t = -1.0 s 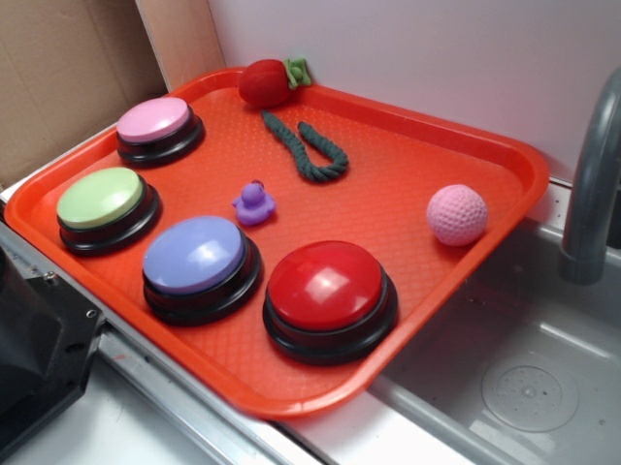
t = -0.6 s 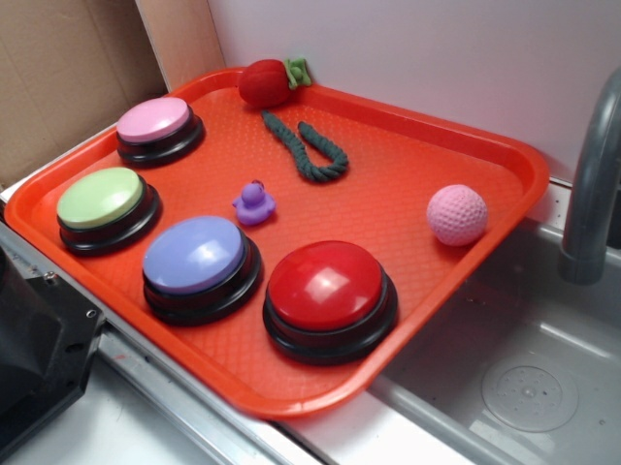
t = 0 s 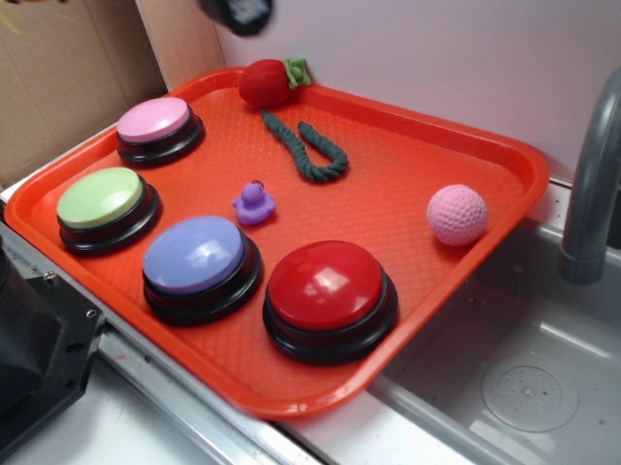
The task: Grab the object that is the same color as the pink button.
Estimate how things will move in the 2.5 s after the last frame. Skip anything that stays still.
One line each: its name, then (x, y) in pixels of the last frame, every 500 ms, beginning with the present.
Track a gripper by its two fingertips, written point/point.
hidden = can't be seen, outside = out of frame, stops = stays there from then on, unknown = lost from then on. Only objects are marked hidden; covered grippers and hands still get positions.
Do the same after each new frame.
pink golf ball: (457, 215) (457, 215) (458, 215) (462, 215) (459, 211) (418, 196)
robot's right gripper: (213, 1)/(258, 33) (357, 114)/(406, 164) (396, 163)/(451, 215) (425, 196)/(483, 246) (446, 203)/(497, 240) (425, 203)/(459, 226)

